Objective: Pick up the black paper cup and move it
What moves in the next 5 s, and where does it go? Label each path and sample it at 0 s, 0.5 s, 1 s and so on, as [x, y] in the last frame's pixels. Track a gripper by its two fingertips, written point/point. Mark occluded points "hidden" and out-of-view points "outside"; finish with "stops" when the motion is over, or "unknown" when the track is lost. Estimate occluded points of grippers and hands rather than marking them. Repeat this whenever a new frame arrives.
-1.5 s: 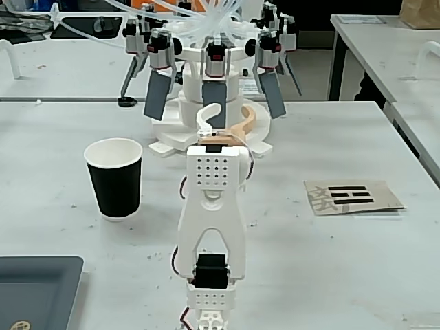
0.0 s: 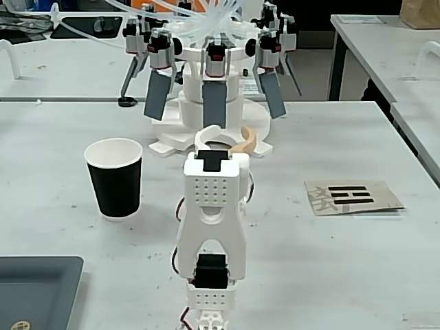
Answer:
white and tan robot gripper: [217, 129]/[245, 130] [209, 147]/[244, 152] [177, 159]/[228, 160] [138, 170]/[208, 165] [100, 180]/[188, 171] [81, 181]/[172, 163] [65, 181]/[156, 155] [56, 179]/[144, 153] [59, 176]/[140, 153] [74, 168]/[139, 153] [89, 159]/[138, 153]

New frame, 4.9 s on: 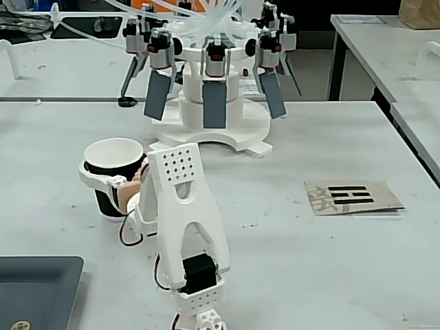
black paper cup: [115, 179] [121, 176] [130, 173] [146, 167] [162, 161] [179, 160] [196, 161] [207, 155] [219, 149] [218, 137] [218, 126]
white and tan robot gripper: [85, 162]/[138, 153] [102, 154]/[138, 153] [112, 150]/[147, 150] [128, 145]/[164, 145] [145, 139]/[180, 140] [163, 138]/[198, 139] [181, 139]/[215, 141] [193, 134]/[226, 136] [206, 129]/[237, 131] [206, 116]/[236, 118] [207, 107]/[236, 108]

